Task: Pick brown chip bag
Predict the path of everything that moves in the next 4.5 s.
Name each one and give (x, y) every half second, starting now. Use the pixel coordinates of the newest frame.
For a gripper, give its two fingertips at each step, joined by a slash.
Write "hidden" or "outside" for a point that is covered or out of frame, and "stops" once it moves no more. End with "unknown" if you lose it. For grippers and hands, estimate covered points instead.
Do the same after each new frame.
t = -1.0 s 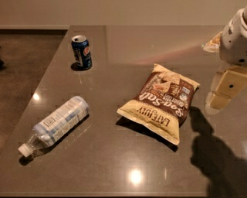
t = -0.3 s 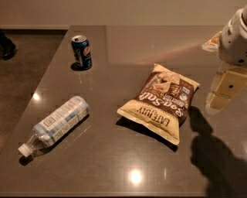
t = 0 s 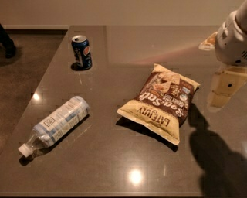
brown chip bag: (161, 103) (161, 103) (161, 103) (161, 103) (161, 103) (161, 103) (161, 103) (159, 100) (156, 99) (156, 99)
robot gripper: (199, 47)/(212, 110) (190, 48)/(210, 103) (180, 51)/(205, 100) (170, 56)/(201, 100) (161, 63)/(197, 104) (152, 72)/(193, 106) (149, 77)/(188, 105) (158, 83)/(175, 95) (165, 81)/(168, 82) (164, 70)/(167, 72)

